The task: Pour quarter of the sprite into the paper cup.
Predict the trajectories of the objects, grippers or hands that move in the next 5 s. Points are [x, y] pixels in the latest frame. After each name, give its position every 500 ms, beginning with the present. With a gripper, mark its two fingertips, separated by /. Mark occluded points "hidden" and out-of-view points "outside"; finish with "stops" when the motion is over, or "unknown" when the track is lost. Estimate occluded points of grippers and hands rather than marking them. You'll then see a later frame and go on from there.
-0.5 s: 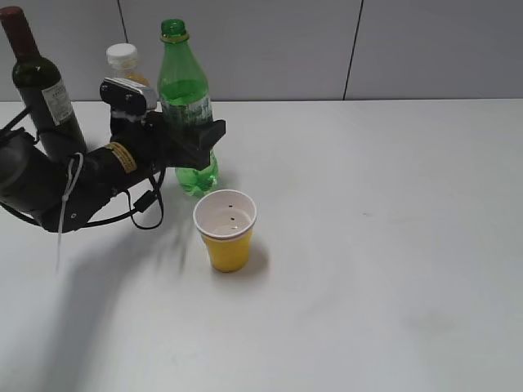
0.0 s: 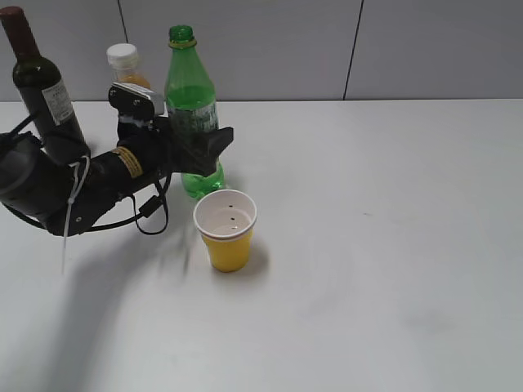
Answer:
robot's left gripper: [207, 121]/[231, 132] [200, 116]/[234, 130] [189, 82]/[227, 96] [172, 13]/[215, 27] outside outside/[46, 22] outside outside outside outside outside

